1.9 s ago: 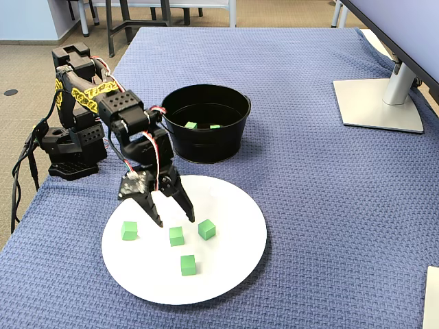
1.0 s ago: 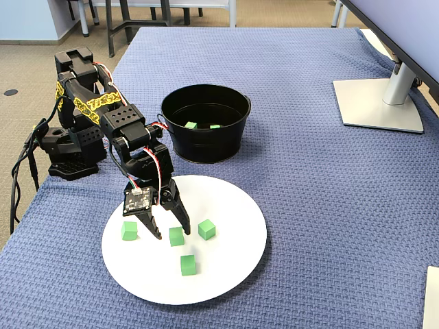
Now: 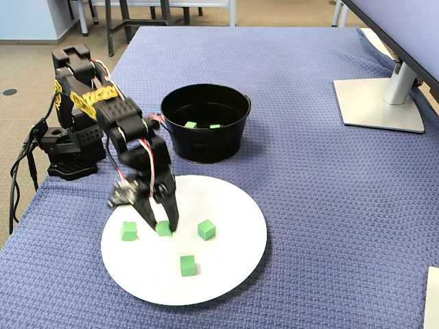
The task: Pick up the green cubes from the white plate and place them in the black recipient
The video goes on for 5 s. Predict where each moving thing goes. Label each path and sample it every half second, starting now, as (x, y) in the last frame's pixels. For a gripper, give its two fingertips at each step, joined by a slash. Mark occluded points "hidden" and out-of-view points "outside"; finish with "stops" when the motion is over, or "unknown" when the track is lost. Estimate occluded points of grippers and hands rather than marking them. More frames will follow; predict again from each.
green cube: (163, 228) (163, 147) (181, 108) hidden hidden hidden hidden hidden hidden hidden hidden
gripper: (163, 235)/(166, 235) (151, 155)/(153, 155) (184, 102)/(186, 101) (193, 105)/(211, 97) (178, 170)/(193, 168) (180, 223)/(200, 211) (186, 238)/(203, 227) (202, 232)/(215, 222) (207, 231)/(219, 222) (207, 234)/(219, 224) (207, 236)/(218, 228)

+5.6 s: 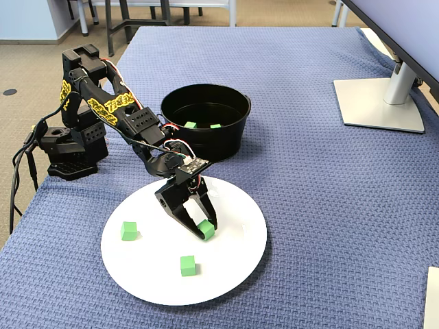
green cube: (206, 230) (201, 186) (197, 142) (196, 76) hidden hidden hidden hidden hidden hidden hidden
gripper: (207, 238)/(209, 236) (203, 235)/(206, 233) (187, 167)/(190, 166) (199, 83)/(200, 81) (194, 91)/(202, 77) (201, 146)/(217, 135) (176, 229)/(194, 219) (173, 254)/(190, 244) (175, 267)/(192, 256) (174, 274)/(190, 264) (178, 278)/(192, 269)

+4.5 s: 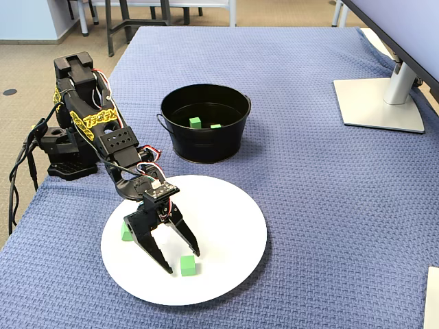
green cube: (188, 265) (187, 266) (183, 267) (181, 268) (174, 256) (165, 232) (177, 132) (193, 85) (195, 104) (195, 128) (195, 128)
green cube: (215, 129) (215, 129) (215, 129) (215, 129) (215, 129) (215, 129) (215, 129) (215, 129) (219, 128) (224, 127) (224, 127)
gripper: (174, 274)/(190, 264) (178, 278)/(192, 269) (177, 279)/(186, 274) (177, 279)/(182, 276) (178, 278)/(181, 277) (161, 244)/(164, 242) (177, 134)/(180, 133) (195, 89)/(197, 88) (194, 93)/(210, 82) (186, 122)/(204, 107) (153, 203)/(173, 192)

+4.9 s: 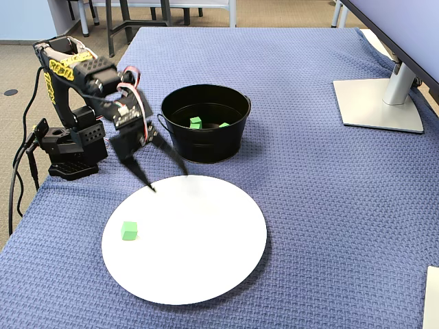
gripper: (160, 192)/(179, 182) (140, 224)/(158, 215) (135, 230)/(151, 222) (130, 233)/(145, 226) (130, 231)/(144, 225) (119, 237)/(134, 232) (119, 235)/(132, 231) (125, 232)/(137, 228) (128, 238)/(139, 235) (128, 239)/(134, 237) (129, 240)/(131, 239)

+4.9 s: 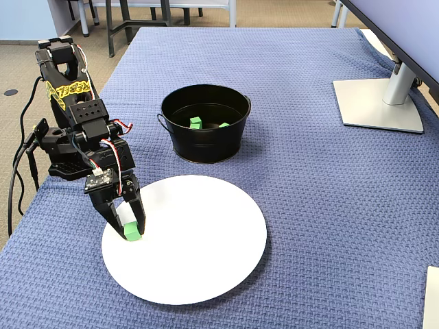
green cube: (132, 231) (133, 208) (169, 128) (189, 114) (206, 121) (213, 130) stops
gripper: (128, 240)/(131, 239) (129, 218)/(132, 217) (166, 136)/(168, 135) (190, 110)/(193, 110) (194, 112)/(215, 105) (174, 118)/(195, 110) (146, 138)/(156, 134) (136, 150)/(139, 149) stops

